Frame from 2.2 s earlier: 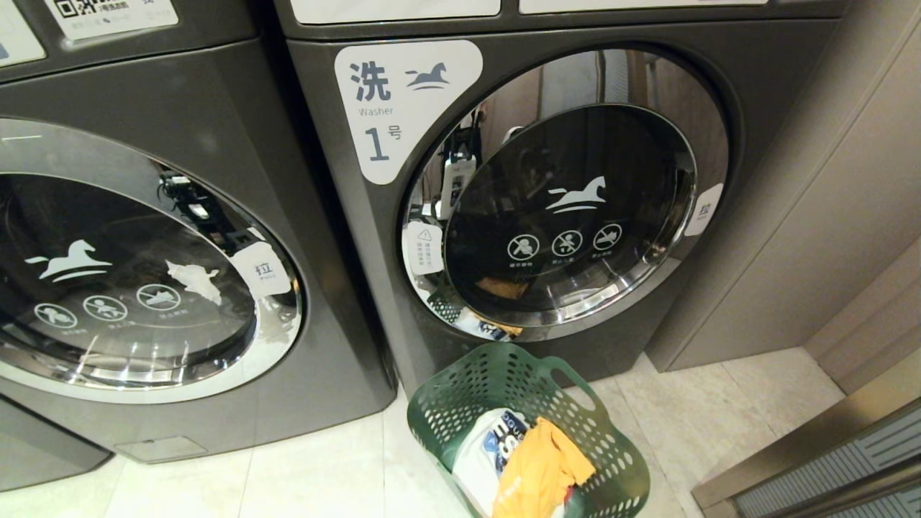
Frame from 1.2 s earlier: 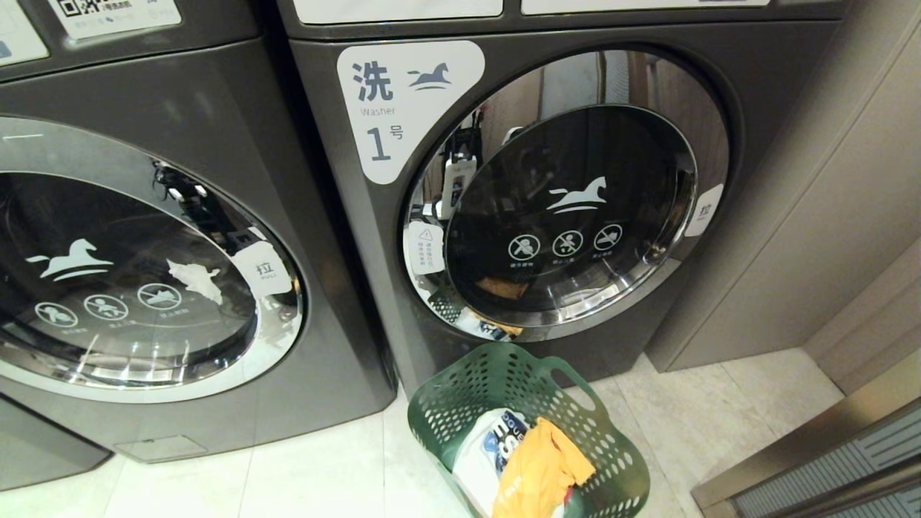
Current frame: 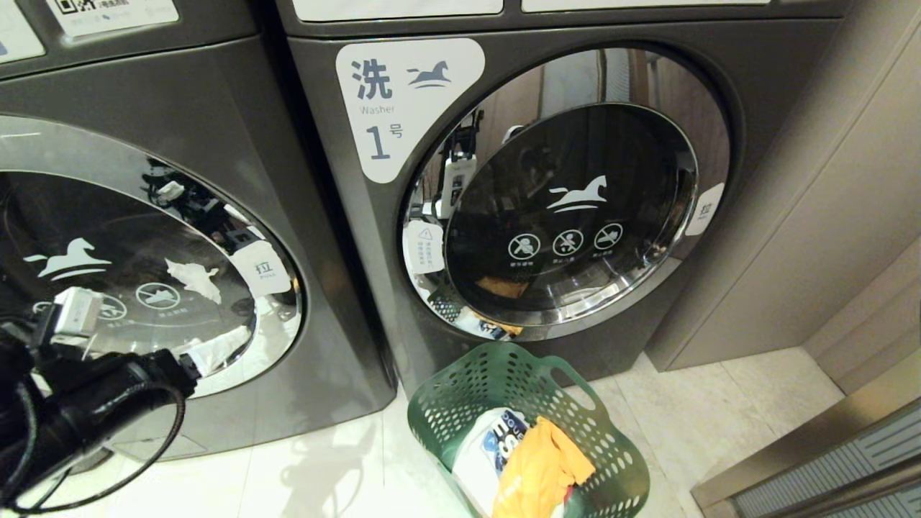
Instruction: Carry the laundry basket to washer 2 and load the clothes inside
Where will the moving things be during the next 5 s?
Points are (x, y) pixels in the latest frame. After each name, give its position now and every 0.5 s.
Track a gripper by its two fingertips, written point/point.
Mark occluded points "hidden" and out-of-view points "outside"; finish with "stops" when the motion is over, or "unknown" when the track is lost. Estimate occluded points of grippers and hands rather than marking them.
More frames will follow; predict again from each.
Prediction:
robot's left gripper: (197, 349)/(246, 338) (212, 307)/(257, 314) (236, 305)/(275, 317) (239, 286)/(280, 305) (247, 279)/(288, 299) (258, 276)/(298, 296) (273, 274)/(310, 296) (297, 282)/(325, 311) (305, 290)/(328, 323) (309, 302)/(328, 339) (270, 305)/(291, 339)

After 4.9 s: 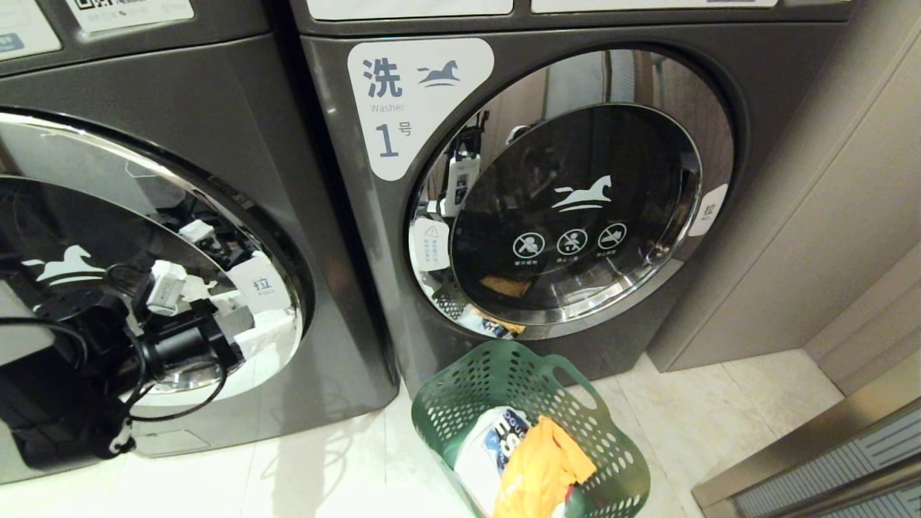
round glass washer door: (108, 268) (105, 265) (100, 278) (93, 331) (57, 381) (26, 424) (13, 443) (12, 446) (16, 441) (23, 432) (25, 429)
robot's left gripper: (295, 306)/(315, 343) (171, 306)/(206, 332) (50, 263)/(103, 285) outside outside outside/(49, 328) outside outside outside outside outside

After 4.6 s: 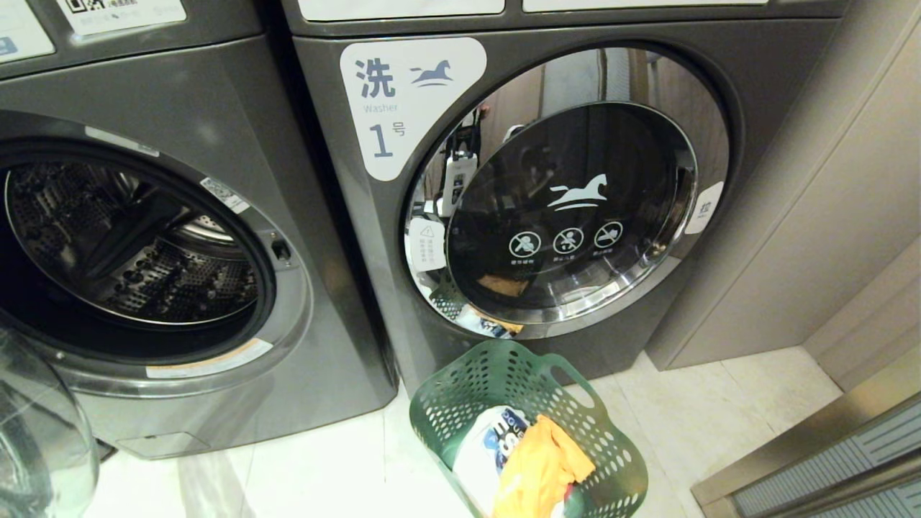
round glass washer door: (24, 430) (25, 429) (26, 427) (18, 438) (10, 449) (14, 443) (22, 433) (17, 439) (13, 445) hidden hidden

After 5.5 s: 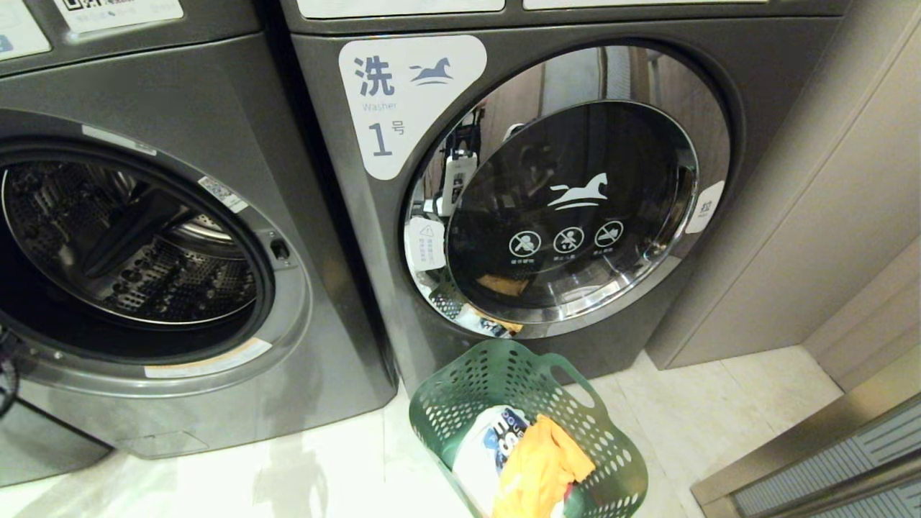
round glass washer door: hidden hidden hidden hidden hidden hidden hidden hidden hidden (7, 417) (16, 392)
robot's left gripper: outside (3, 477)/(8, 476) outside outside outside outside stops

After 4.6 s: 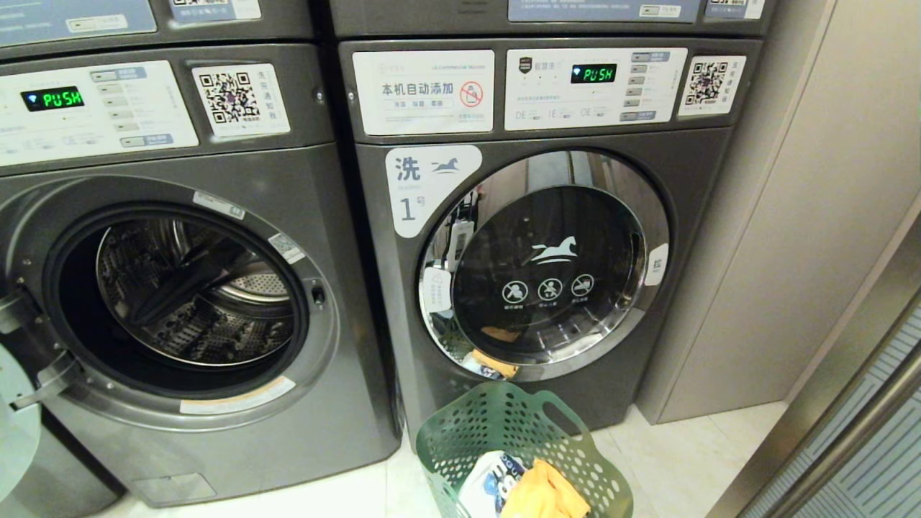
round glass washer door: (7, 417) (18, 385) (29, 354) (43, 328) (66, 315) (93, 307) (129, 307) (163, 307) (177, 303) (175, 294) (169, 283)

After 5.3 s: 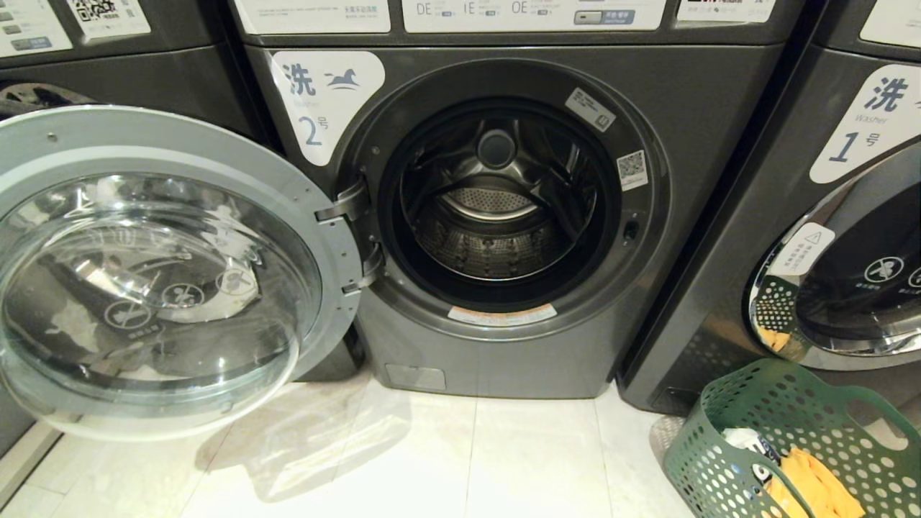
round glass washer door: (158, 270) (145, 253) (129, 265) (104, 323) (95, 353) stops

